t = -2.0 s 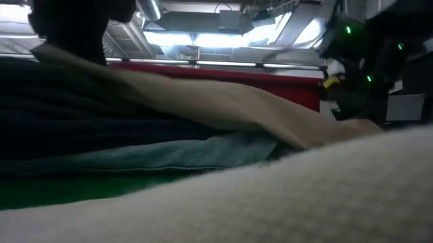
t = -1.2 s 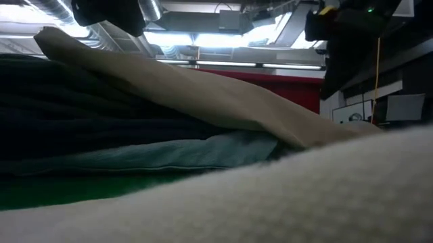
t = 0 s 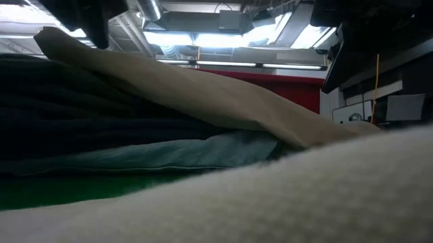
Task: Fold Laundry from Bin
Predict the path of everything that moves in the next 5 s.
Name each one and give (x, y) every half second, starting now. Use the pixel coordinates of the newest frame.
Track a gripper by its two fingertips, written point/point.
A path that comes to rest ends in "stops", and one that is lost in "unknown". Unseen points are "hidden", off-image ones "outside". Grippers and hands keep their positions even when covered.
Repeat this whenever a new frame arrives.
tan cloth: (216, 99) (216, 99) (217, 99) (214, 89) (212, 85) (213, 86) (214, 88) (218, 91) (221, 93) stops
left gripper: (72, 30)/(103, 48) (70, 39)/(101, 55) (72, 54)/(92, 54) (99, 32)/(112, 27) (114, 24)/(124, 18) (111, 31)/(120, 25) (119, 31)/(128, 26) (110, 26)/(120, 21) (65, 13)/(87, 16) (64, 38)/(89, 36) (51, 59)/(87, 60)
right gripper: (323, 92)/(328, 92) (323, 92)/(328, 92) (322, 91)/(328, 92) (298, 59)/(301, 45) (245, 31)/(247, 10) (198, 45)/(193, 26) (143, 24)/(135, 12) (129, 44)/(135, 39) (132, 48)/(139, 46) stops

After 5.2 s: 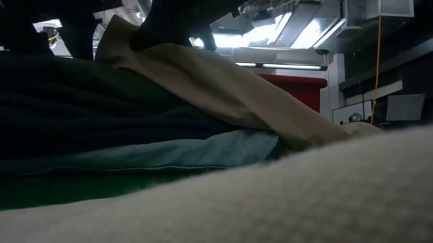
tan cloth: (223, 92) (223, 92) (223, 92) (220, 89) (219, 86) (218, 83) (217, 80) (219, 81) (223, 91) (224, 90) (232, 76)
left gripper: (46, 68)/(87, 69) (62, 68)/(83, 68) (79, 65)/(90, 61) (96, 44)/(106, 39) (96, 44)/(106, 39) (96, 44)/(106, 39) (98, 42)/(108, 38) (103, 42)/(112, 37) (106, 42)/(115, 38) (105, 44)/(115, 39) (110, 44)/(120, 39)
right gripper: (131, 47)/(137, 47) (131, 47)/(137, 47) (130, 46)/(137, 47) (129, 35)/(135, 36) (120, 25)/(131, 30) (111, 15)/(126, 23) (138, 12)/(150, 11) (140, 15)/(151, 13) (110, 33)/(126, 36) (120, 44)/(131, 42) (129, 47)/(137, 46)

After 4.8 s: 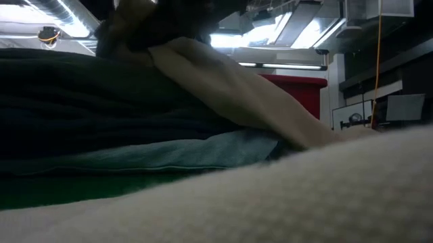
tan cloth: (227, 86) (240, 61) (271, 61) (277, 61) (281, 61) (281, 61) (284, 62) (286, 63) (287, 63) (304, 62) (318, 64)
left gripper: (110, 44)/(120, 39) outside outside outside (127, 16)/(140, 11) (142, 36)/(164, 27) (146, 61)/(170, 52) (155, 83)/(175, 73) (165, 88)/(177, 81) (182, 38)/(190, 34) outside

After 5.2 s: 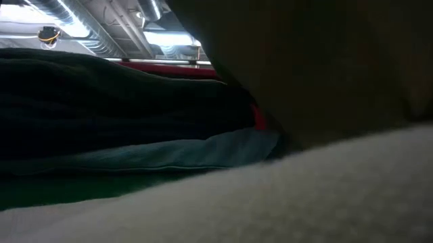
tan cloth: (321, 65) (324, 65) (317, 64) (298, 61) (306, 63) (325, 70) (322, 70) (320, 70) (320, 70) (323, 70) (340, 78)

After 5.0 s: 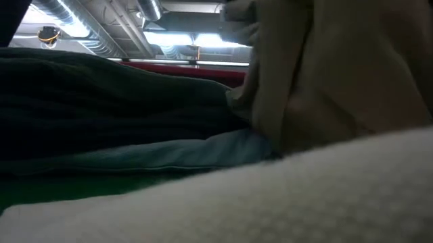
tan cloth: (340, 78) (353, 92) (355, 108) (357, 113) (355, 124) (355, 124) (355, 124) (359, 125) (364, 127) (371, 131) (372, 132)
white textured cloth: (284, 199) (284, 199) (284, 199) (284, 199) (284, 199) (284, 199) (284, 199) (284, 199) (283, 200) (280, 204) (291, 208)
left gripper: (284, 27)/(292, 24) (307, 61)/(314, 57) (314, 92)/(321, 88) (317, 98)/(324, 93) (322, 76)/(326, 70) (299, 71)/(309, 63) (281, 104)/(290, 96) (281, 127)/(290, 121) (279, 146)/(289, 141) (278, 143)/(286, 138) (292, 111)/(302, 107)

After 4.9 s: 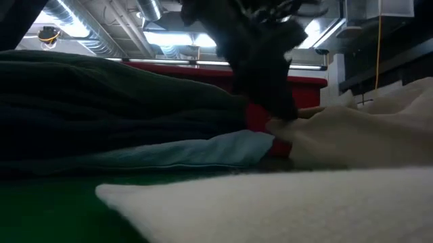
white textured cloth: (291, 208) (291, 208) (291, 208) (291, 208) (291, 208) (291, 208) (290, 207) (284, 204) (280, 200) stops
left gripper: (287, 123)/(296, 118) (312, 81)/(324, 75) (322, 76)/(338, 65) (319, 94)/(338, 83) (328, 103)/(341, 96) (330, 101)/(339, 96) (327, 104)/(343, 92) (327, 104)/(344, 87) (317, 111)/(340, 99) (327, 111)/(342, 103) (337, 111)/(344, 106)

